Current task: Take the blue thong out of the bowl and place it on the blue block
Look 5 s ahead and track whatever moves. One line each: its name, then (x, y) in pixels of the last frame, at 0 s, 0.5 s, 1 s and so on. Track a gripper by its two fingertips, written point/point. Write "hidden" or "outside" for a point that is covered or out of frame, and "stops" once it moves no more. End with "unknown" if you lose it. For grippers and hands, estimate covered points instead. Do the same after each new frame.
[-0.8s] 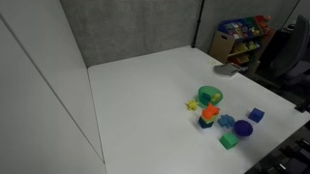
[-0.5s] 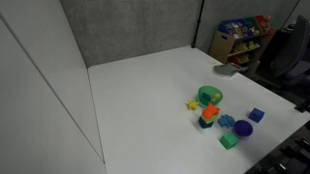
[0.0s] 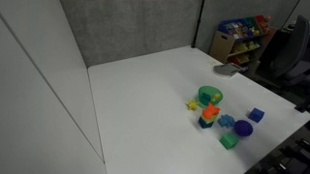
gripper: outside (295, 35)/(288, 43) (258, 54)/(249, 60) (237, 70)/(228, 76) (228, 79)/(218, 84) (227, 79)/(217, 85) (219, 84)/(209, 89) (213, 89)/(204, 95) (210, 91)/(203, 98) (207, 93)/(201, 100) (207, 93)/(203, 98)

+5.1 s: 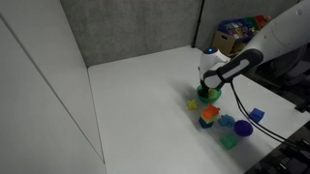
dark teal toy: (204, 95) (209, 90) (213, 85) (236, 91) (255, 101) (262, 107) (262, 110) stops
gripper: (207, 92)/(203, 97) (208, 85)/(204, 90) (217, 82)/(212, 87) (239, 87)/(234, 91) (259, 99)/(254, 103) (269, 106)/(263, 110) (266, 108)/(261, 112) (266, 107)/(260, 112) (264, 100)/(257, 108) (267, 87)/(259, 94) (269, 73)/(257, 80)

